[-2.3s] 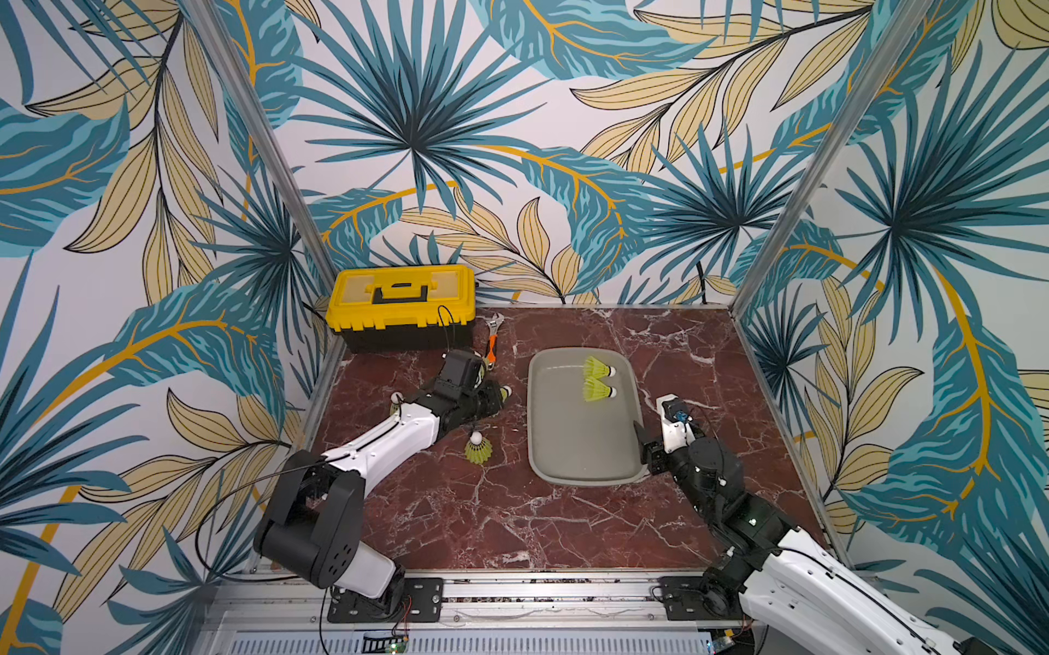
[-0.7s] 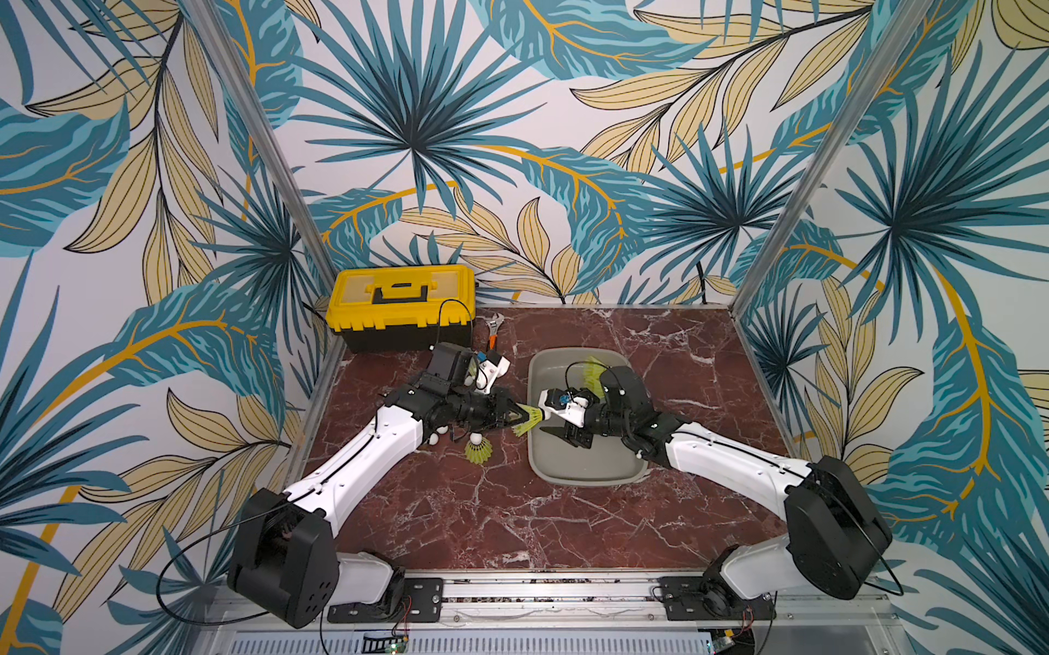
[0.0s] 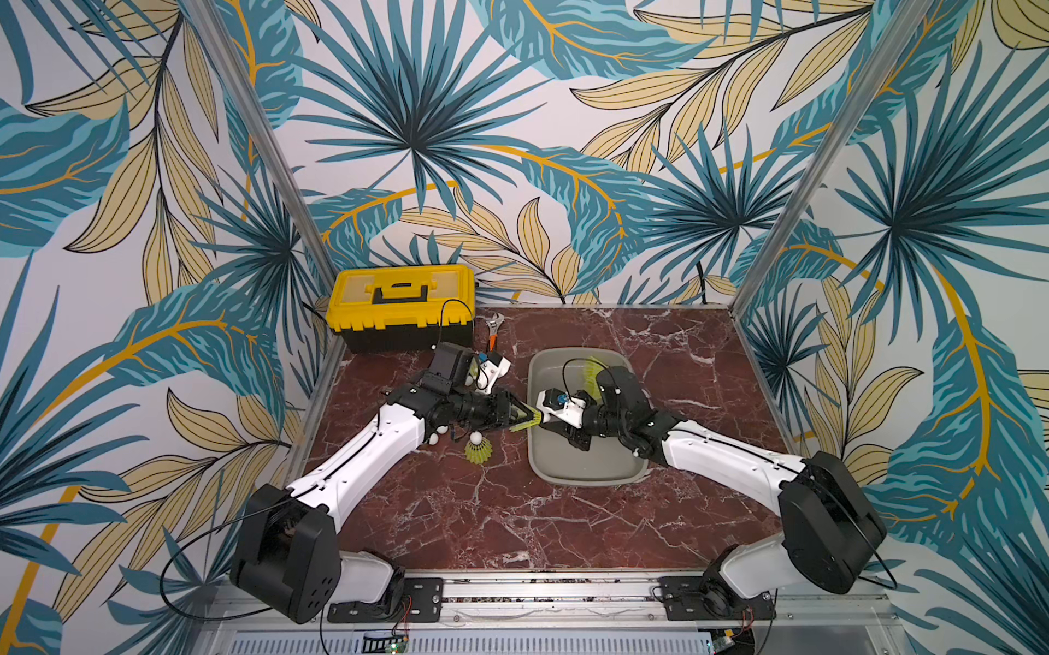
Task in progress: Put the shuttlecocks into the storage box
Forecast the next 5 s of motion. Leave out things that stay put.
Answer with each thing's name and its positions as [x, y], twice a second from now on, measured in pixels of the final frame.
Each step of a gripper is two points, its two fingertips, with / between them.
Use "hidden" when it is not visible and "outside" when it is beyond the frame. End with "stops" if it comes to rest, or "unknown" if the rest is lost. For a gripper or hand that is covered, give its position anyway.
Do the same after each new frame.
yellow shuttlecock: [529, 419] [529, 418] [529, 418] [531, 414] [541, 411] [562, 412] [585, 416] [596, 419] stops
robot's left gripper: [523, 419]/[532, 416] [524, 407]/[533, 405] [526, 406]/[531, 404] [529, 405]/[530, 404] [533, 393]/[533, 393] [555, 392]/[555, 392] [583, 408]/[583, 408] [594, 410]/[594, 410] stops
robot's right gripper: [540, 422]/[543, 412] [540, 422]/[543, 412] [541, 421]/[544, 411] [542, 419]/[545, 410] [556, 419]/[571, 394] [606, 416]/[631, 396] [631, 416]/[662, 400] [635, 420]/[665, 404] stops

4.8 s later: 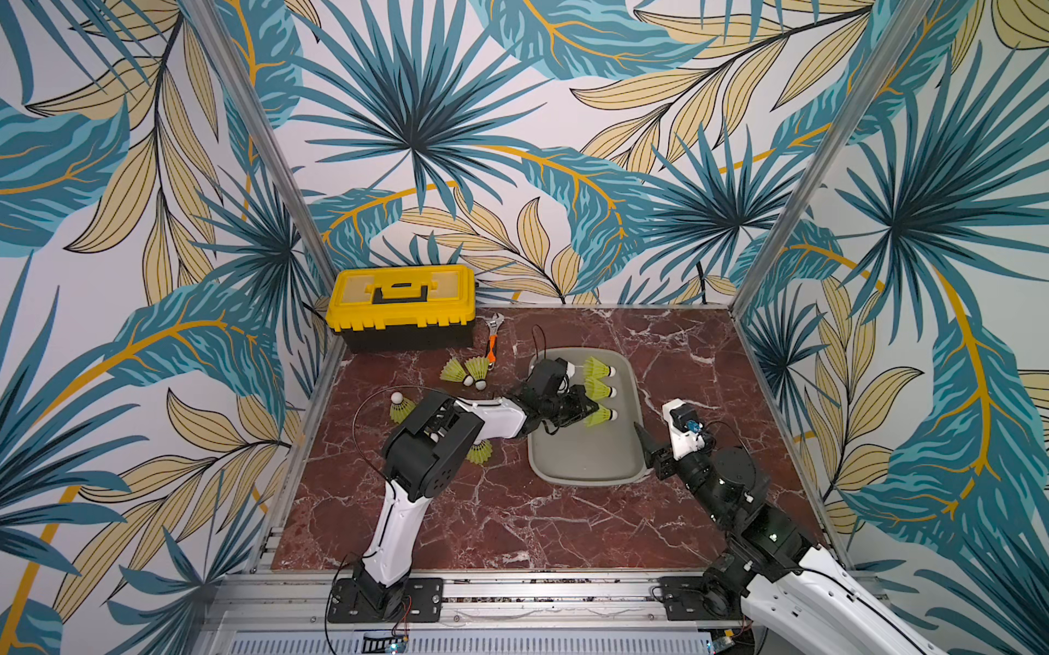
robot's left gripper: [599, 408]/[599, 408] [601, 406]/[601, 406] [599, 409]/[603, 406] [597, 409]/[605, 405] [596, 407]/[606, 401] [585, 401]/[597, 395] [526, 384]/[545, 379] [455, 395]/[476, 387] [438, 413]/[456, 404] [447, 408]/[458, 403] [456, 399]/[456, 399]

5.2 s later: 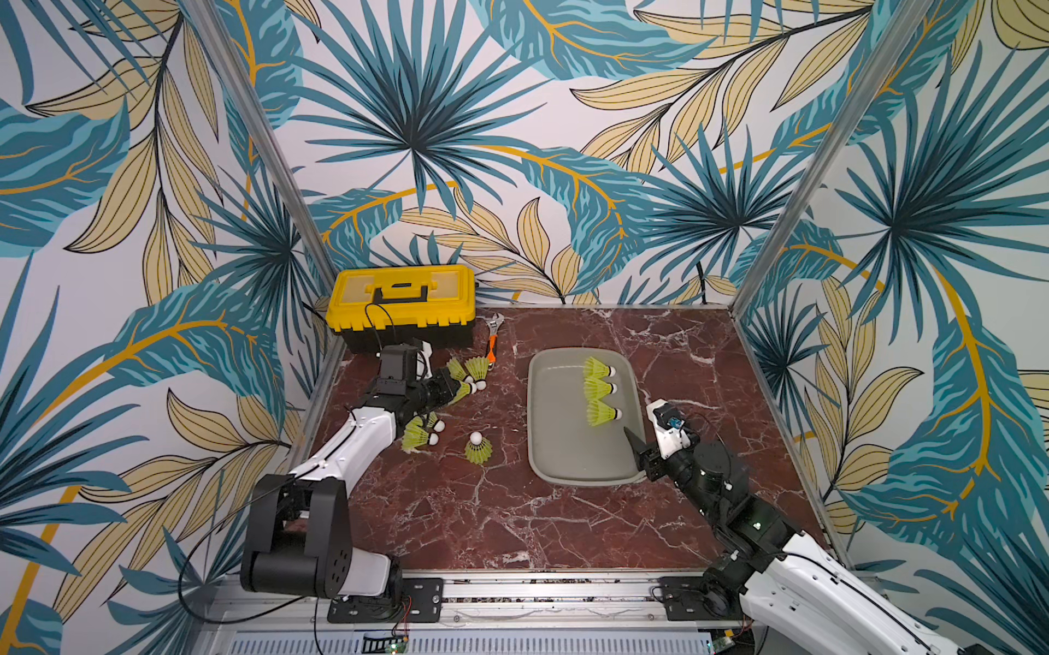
yellow shuttlecock: [467, 390] [506, 400] [524, 406] [533, 411] [534, 412] [537, 415] [539, 412] [542, 408] [547, 402] [569, 414] [590, 435]
robot's left gripper: [459, 384]/[459, 384] [503, 393]/[503, 393] [521, 399]/[521, 399] [531, 405]/[531, 405] [534, 405]/[534, 405] [525, 402]/[535, 400] [524, 414]/[533, 413] [536, 411]/[536, 411] [539, 397]/[539, 397] [561, 403]/[561, 403] [589, 436]/[589, 436]
robot's right gripper: [625, 429]/[653, 413] [585, 425]/[606, 404] [554, 423]/[567, 399] [543, 424]/[553, 401] [543, 418]/[547, 407] [546, 422]/[549, 412] [546, 421]/[549, 412] [547, 419]/[551, 409] [562, 419]/[578, 395] [600, 411]/[625, 391] [621, 413]/[650, 396]

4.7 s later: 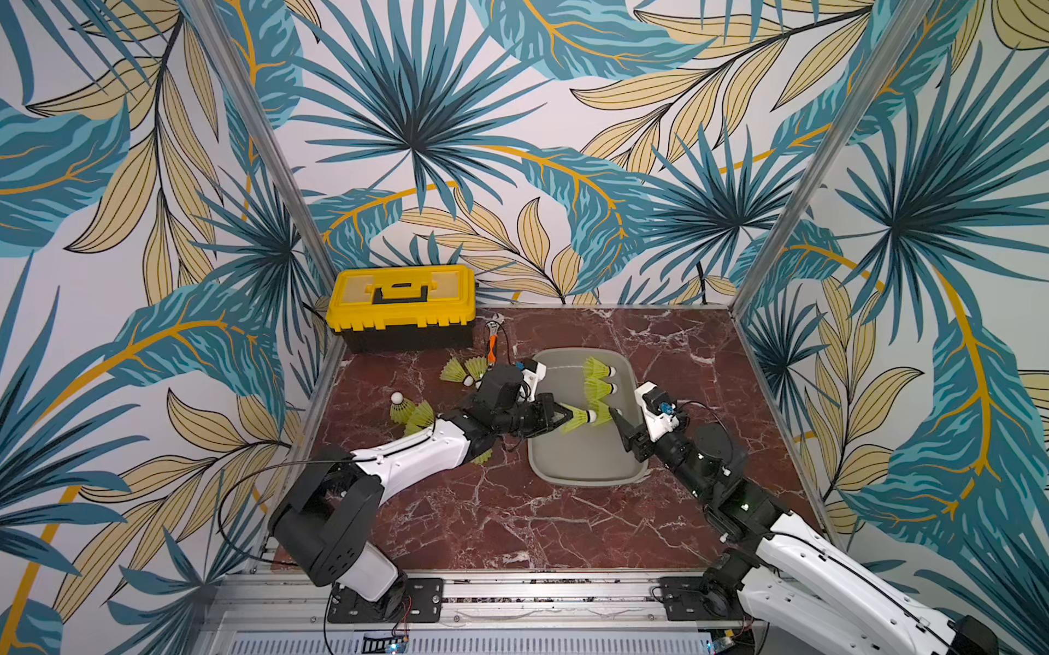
yellow shuttlecock: [577, 418] [597, 444] [602, 443] stops
robot's left gripper: [573, 416]/[573, 416] [594, 440]/[594, 440] [600, 438]/[600, 438] [603, 436]/[603, 436] [607, 433]/[607, 433] [606, 433]/[606, 433] [604, 432]/[604, 432] [602, 433]/[606, 431] [599, 434]/[609, 429] stops
robot's right gripper: [611, 409]/[638, 390] [623, 415]/[653, 398] [625, 419]/[654, 403] stops

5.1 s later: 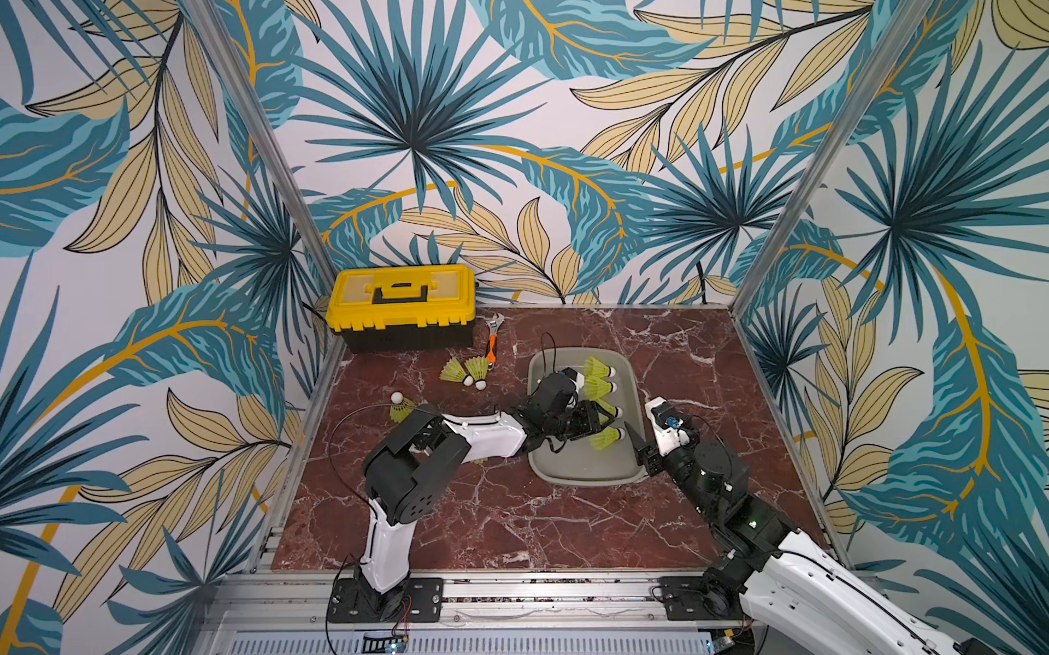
yellow shuttlecock: [456, 372] hidden hidden [456, 372] [456, 372] [457, 376] [457, 382] [457, 383] [460, 382] [471, 383] [516, 391]
robot's left gripper: [599, 425]/[614, 420] [566, 405]/[583, 402] [482, 374]/[502, 369] [438, 376]/[458, 371] [437, 369]/[456, 365] [444, 362]/[458, 359] [448, 375]/[456, 373] [450, 376]/[454, 375] [454, 381]/[454, 381] [465, 373]/[465, 373] [513, 384]/[513, 384]
robot's right gripper: [626, 423]/[656, 407] [627, 423]/[657, 407] [627, 423]/[656, 407] [628, 422]/[658, 406] [631, 422]/[662, 407] [631, 421]/[662, 406] [633, 422]/[664, 408] [634, 423]/[666, 409] [635, 425]/[666, 410] [603, 424]/[628, 404] [570, 424]/[588, 401]

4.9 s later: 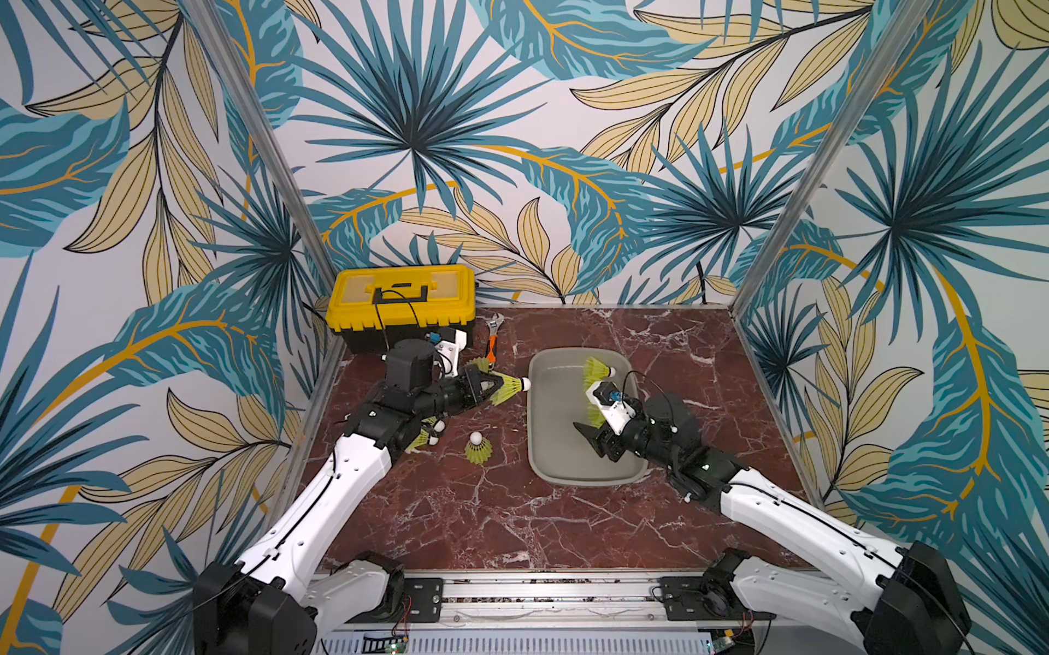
yellow shuttlecock: [508, 386] [546, 408] [550, 413] [553, 418] [558, 417] [559, 415] [559, 416] [575, 422] [595, 431] [613, 440] [614, 456]
robot's left gripper: [503, 381]/[503, 381] [541, 401]/[541, 401] [552, 406]/[552, 406] [553, 409]/[553, 409] [551, 415]/[558, 413] [550, 424]/[555, 423] [556, 419]/[556, 419] [562, 407]/[562, 407] [588, 420]/[588, 420] [608, 438]/[608, 438] [609, 451]/[609, 451]
robot's right gripper: [574, 423]/[593, 399] [564, 425]/[578, 402] [564, 425]/[576, 403] [563, 425]/[570, 410] [566, 426]/[570, 416] [566, 427]/[571, 417] [567, 432]/[578, 409] [594, 425]/[615, 401] [624, 413]/[653, 394] stops

